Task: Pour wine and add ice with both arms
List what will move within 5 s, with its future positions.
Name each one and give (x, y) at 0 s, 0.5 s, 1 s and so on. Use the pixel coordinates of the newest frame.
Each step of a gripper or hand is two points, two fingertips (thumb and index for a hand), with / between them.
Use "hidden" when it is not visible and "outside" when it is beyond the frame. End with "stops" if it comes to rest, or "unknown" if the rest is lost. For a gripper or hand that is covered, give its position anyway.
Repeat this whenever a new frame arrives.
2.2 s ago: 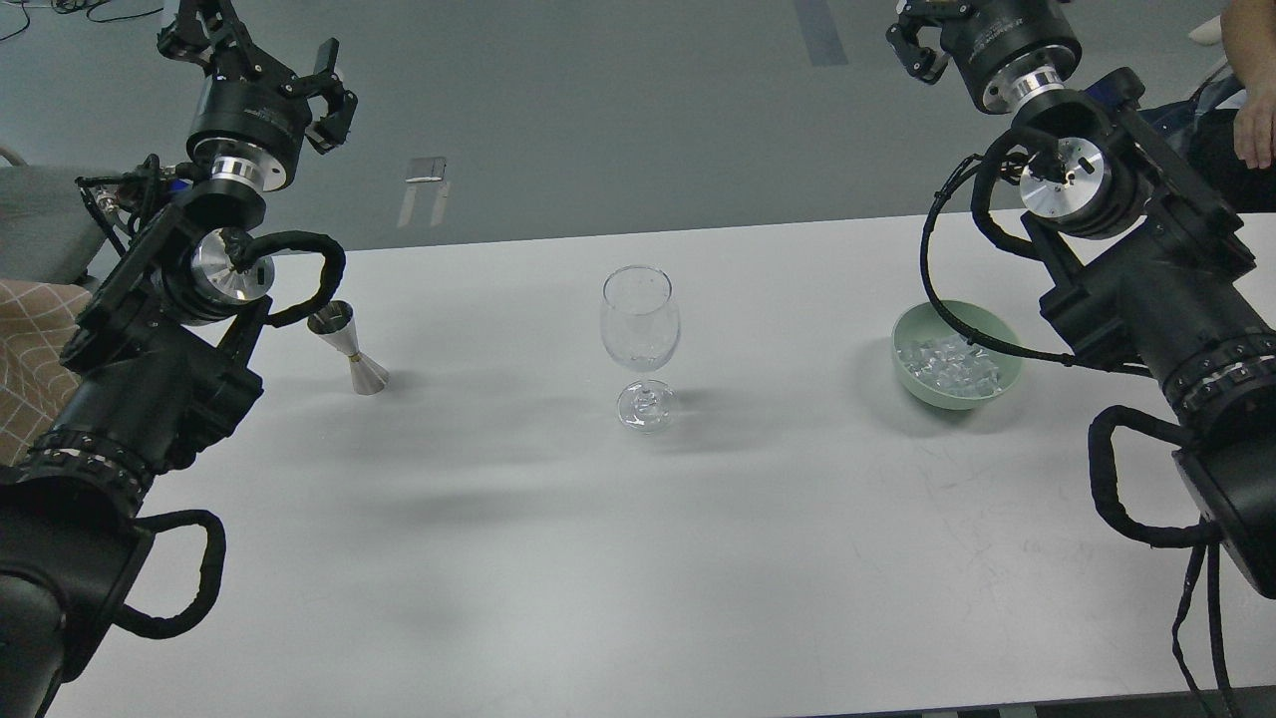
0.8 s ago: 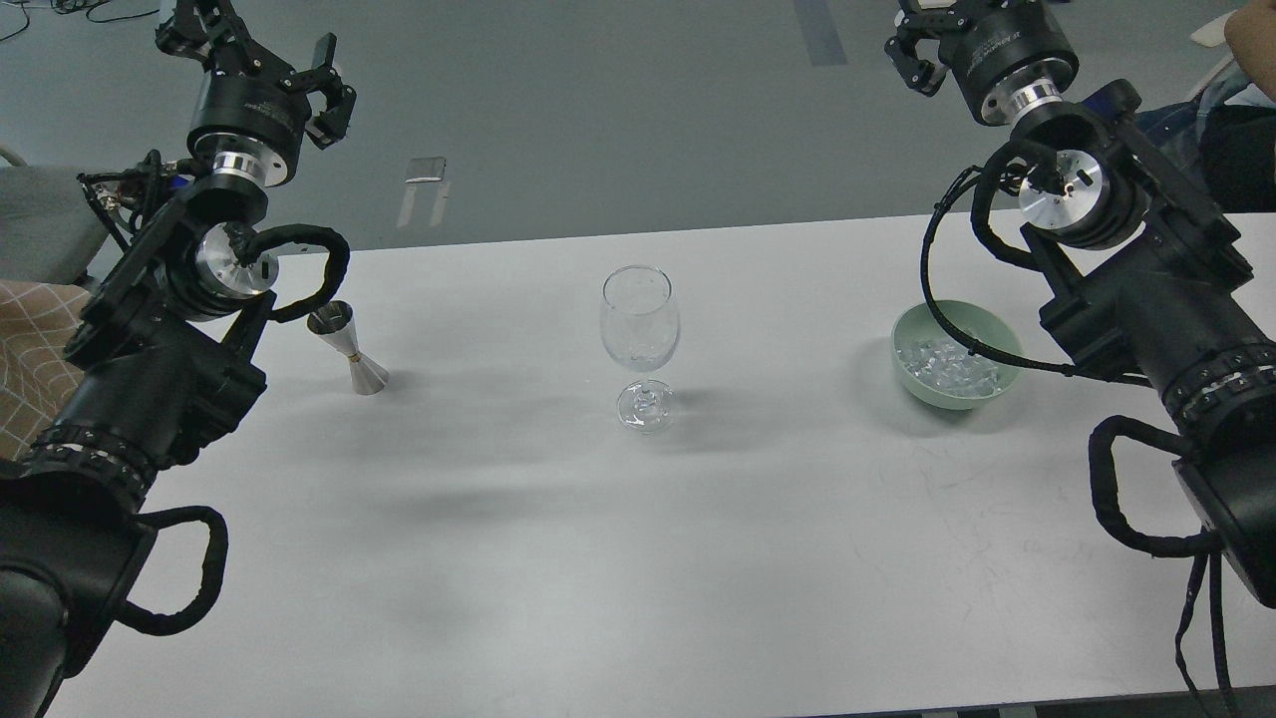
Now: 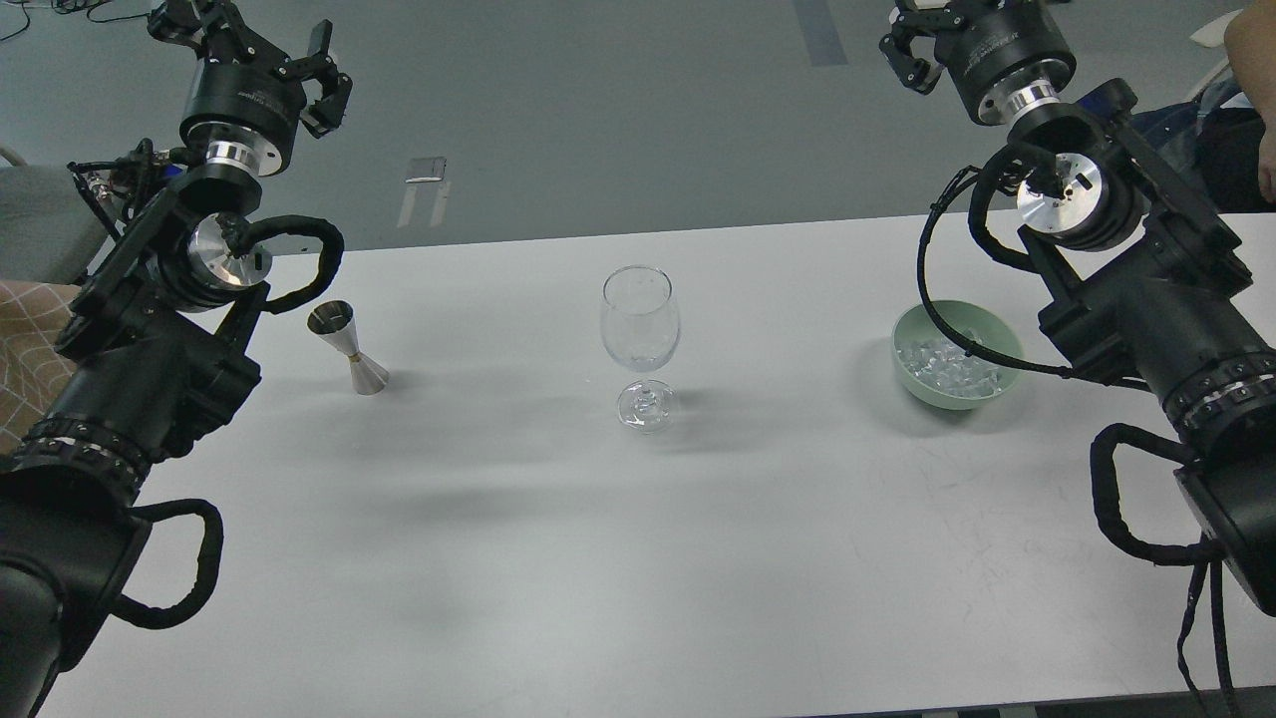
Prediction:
bystander's hand: (1274, 184)/(1268, 199) outside outside (1274, 148)/(1262, 164) (1272, 144)/(1256, 156) (1274, 126)/(1264, 136) (1274, 125)/(1263, 136) (1274, 124)/(1263, 135) (1274, 163)/(1265, 178) stops
robot's left gripper: outside/(318, 22) outside/(321, 1) outside/(300, 58) (161, 98)/(275, 132) (132, 138)/(247, 158) (107, 208)/(230, 225) (232, 335)/(308, 345) (300, 376)/(354, 384) (311, 366)/(361, 373) stops
robot's right gripper: outside outside outside outside outside outside outside/(954, 8) outside/(952, 38) outside/(957, 38) outside/(967, 32) outside/(968, 31)

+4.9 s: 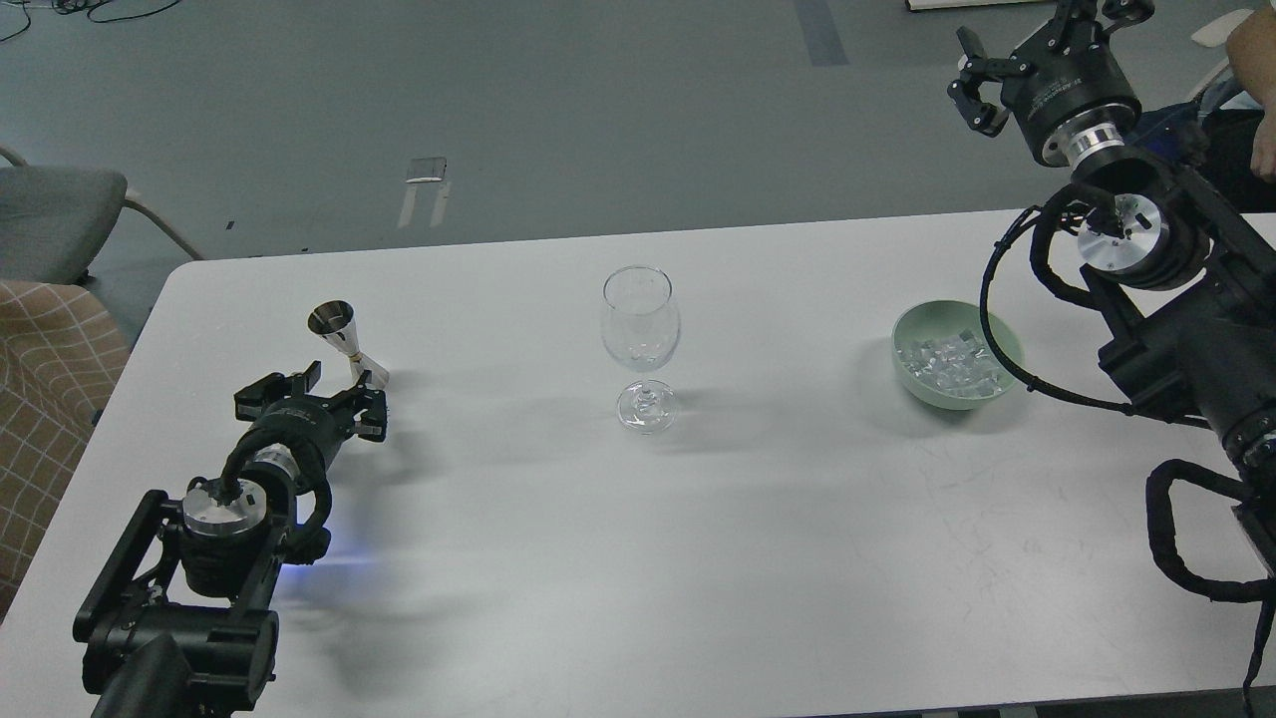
steel jigger: (351, 347) (351, 347) (348, 346) (340, 344) (333, 343) (328, 341) (323, 340) (323, 330) (315, 299) (301, 254) (264, 182)
robot's left gripper: (317, 370)/(364, 378) (317, 347)/(363, 355) (318, 340)/(359, 347) (312, 345)/(353, 351) (308, 339)/(349, 345) (307, 331)/(347, 337) (308, 323)/(340, 327) (311, 324)/(335, 327) (307, 314)/(327, 316) (301, 254)/(316, 256) (259, 165)/(270, 166)

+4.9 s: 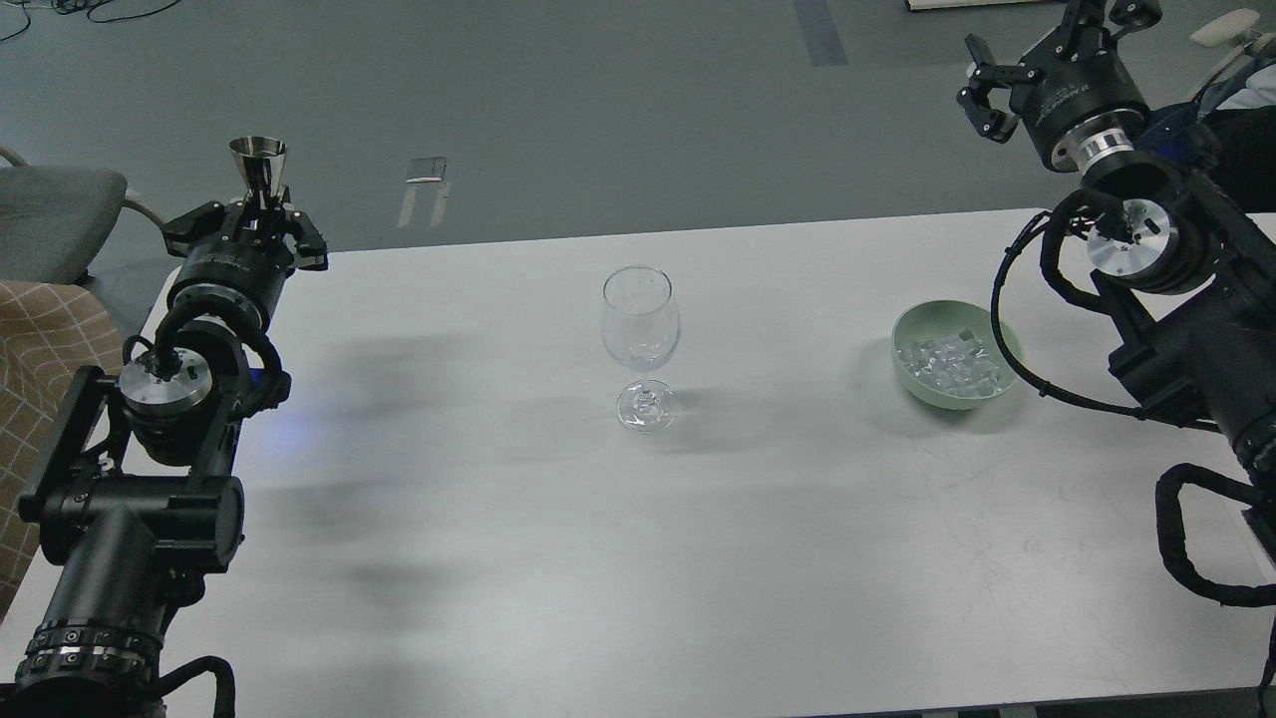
steel jigger: (265, 191) (261, 138) (310, 162) (370, 194) (463, 207) (497, 206) (519, 224) (533, 231) (554, 242) (569, 247) (570, 246)
robot's left gripper: (263, 184)/(273, 185) (272, 137)/(272, 137) (309, 165)/(309, 165) (387, 196)/(387, 196) (469, 204)/(469, 204) (508, 205)/(508, 205) (524, 226)/(524, 226) (534, 226)/(534, 226) (554, 240)/(554, 240) (568, 240)/(568, 240) (570, 237)/(570, 237)
robot's right gripper: outside/(976, 39) outside/(973, 38) outside/(976, 44) outside/(976, 54) outside/(977, 58) outside/(977, 58) outside/(989, 58) stops

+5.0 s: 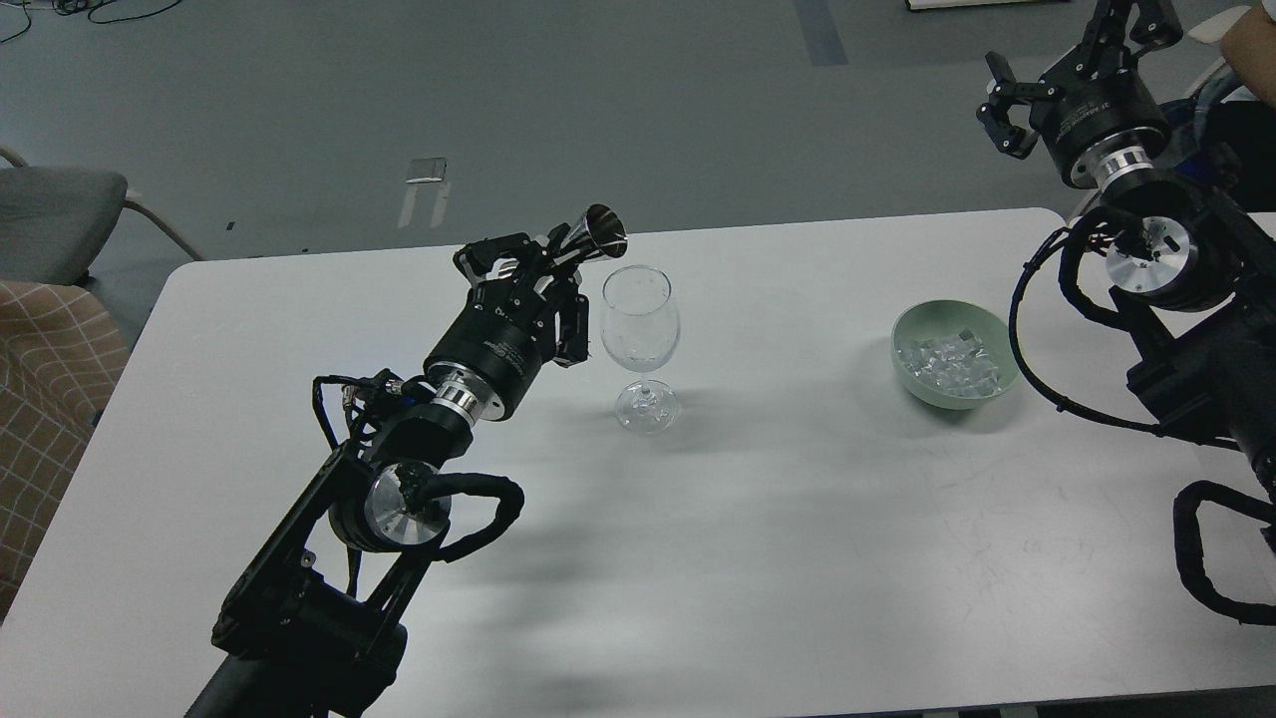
steel jigger: (570, 245) (568, 242) (566, 239) (564, 237) (563, 236) (577, 238) (588, 249) (586, 234) (572, 202) (580, 213) (409, 140)
robot's left gripper: (570, 237)/(570, 237) (568, 227)/(568, 227) (564, 232)/(564, 232) (575, 217)/(575, 217) (560, 216)/(560, 216) (580, 213)/(580, 213) (583, 222)/(583, 222) (585, 200)/(585, 200) (575, 169)/(575, 169) (580, 183)/(580, 183) (391, 123)/(391, 123)
robot's right gripper: outside/(996, 56) outside/(995, 57) outside/(994, 58) outside/(996, 62) outside/(998, 60) outside/(1006, 62) outside/(1011, 66) outside/(1012, 69) outside/(1018, 71) stops

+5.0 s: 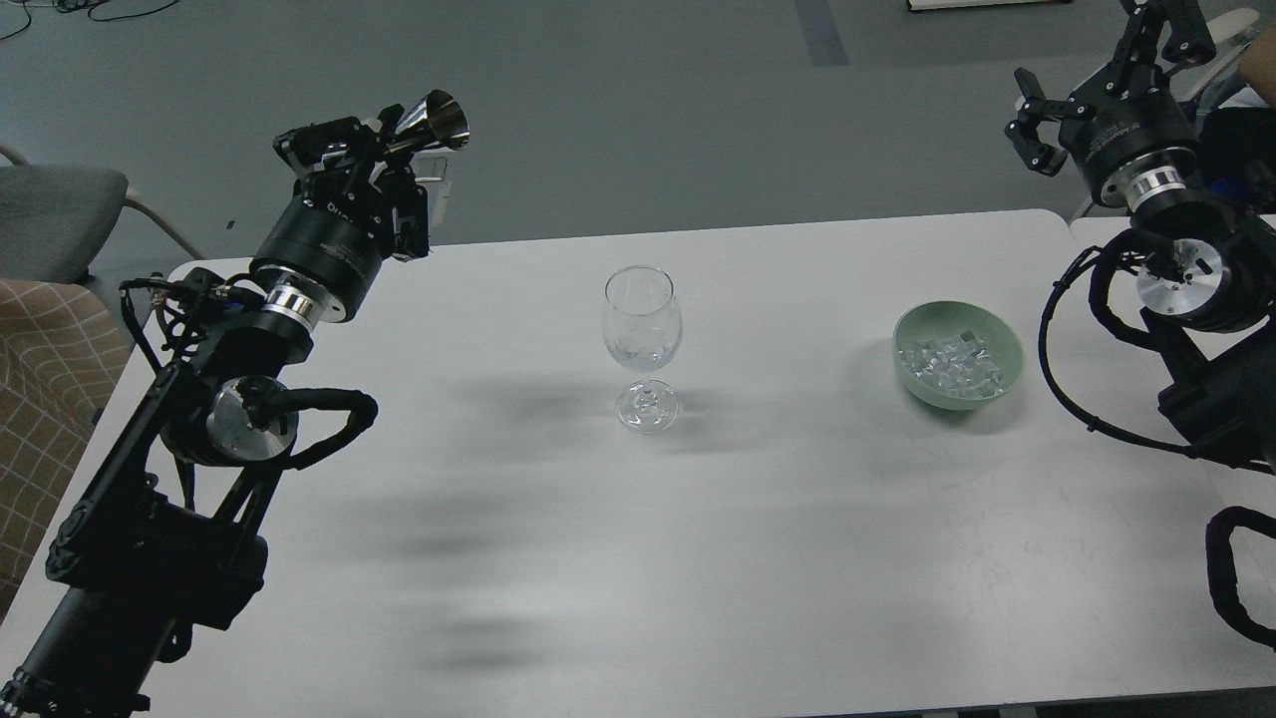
steel jigger: (405, 138) (324, 243) (302, 308) (329, 302) (335, 296) (338, 297) (341, 302) (344, 317) (351, 324) (360, 338) (360, 341)
bystander's hand: outside outside outside (1194, 82)/(1168, 88) (1206, 56)/(1182, 62) (1212, 55)/(1189, 60) (1210, 56)/(1189, 59) (1212, 49)/(1192, 53) (1216, 46)/(1196, 50) (1216, 48)/(1194, 52) (1209, 54)/(1187, 57)
robot's left gripper: (387, 124)/(387, 124) (281, 236)/(281, 236) (308, 307)/(308, 307) (333, 303)/(333, 303) (336, 295)/(342, 296) (331, 295)/(346, 298) (328, 297)/(351, 302) (325, 300)/(358, 306) (323, 300)/(364, 308) (324, 298)/(375, 308) (312, 296)/(391, 310)
robot's right gripper: outside/(1025, 74) (1110, 17)/(1024, 95) (1109, 28)/(1024, 105) stops

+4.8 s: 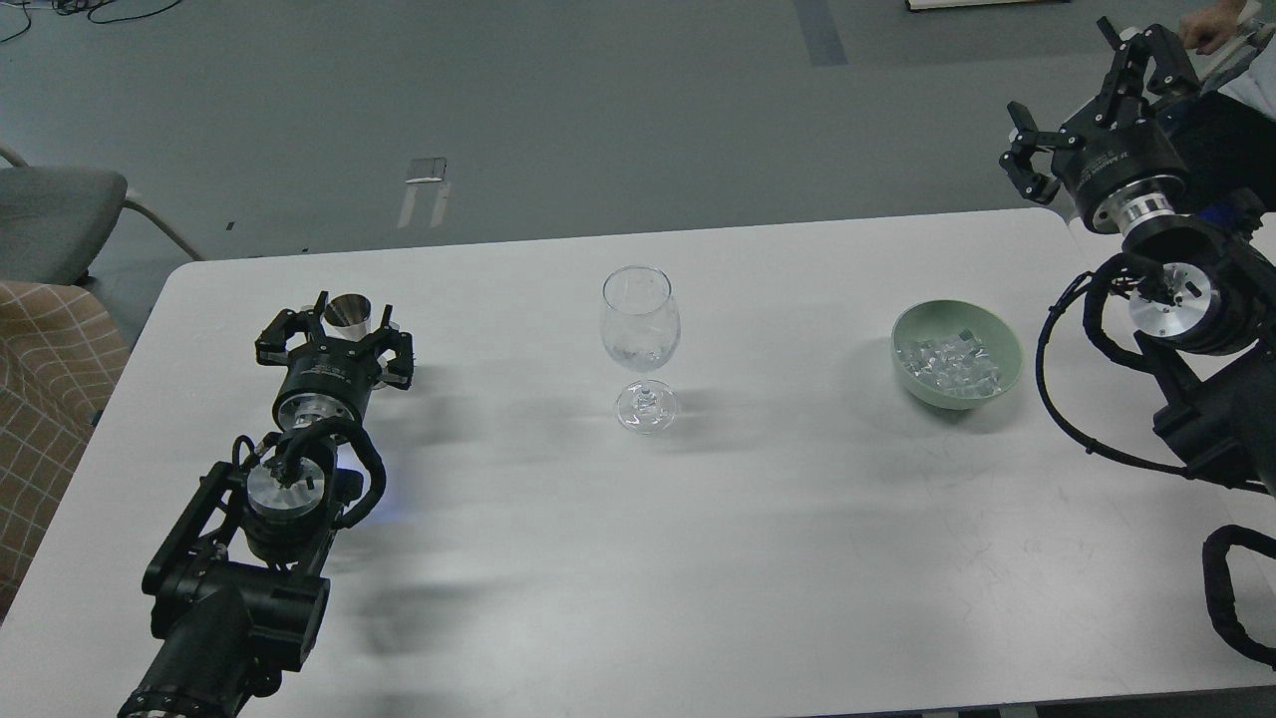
bystander's hand: (1214, 48)/(1192, 52) (1201, 63)/(1179, 67) (1193, 70)/(1171, 74) (1186, 77)/(1163, 81) (1184, 80)/(1160, 84) (1171, 79)/(1148, 84) (1155, 78)/(1133, 84) (1184, 137)/(1144, 152) (1141, 222)/(1098, 216) outside outside
robot's left gripper: (317, 300)/(390, 314) (300, 273)/(385, 289) (247, 148)/(352, 177) (228, 36)/(325, 105) (159, 38)/(267, 100) (198, 33)/(301, 102) (198, 56)/(299, 122) (209, 51)/(311, 118) (197, 42)/(303, 108) (187, 40)/(296, 104) (183, 41)/(292, 104)
robot's right gripper: (1102, 30)/(1018, 107) (1099, 37)/(1015, 113) (1101, 14)/(1014, 92) (1075, 27)/(1011, 112) (998, 72)/(1020, 133) (976, 175)/(1041, 179) (956, 287)/(1023, 272) (933, 328)/(1000, 307) (925, 328)/(972, 313) (940, 330)/(983, 314) (928, 325)/(973, 310)

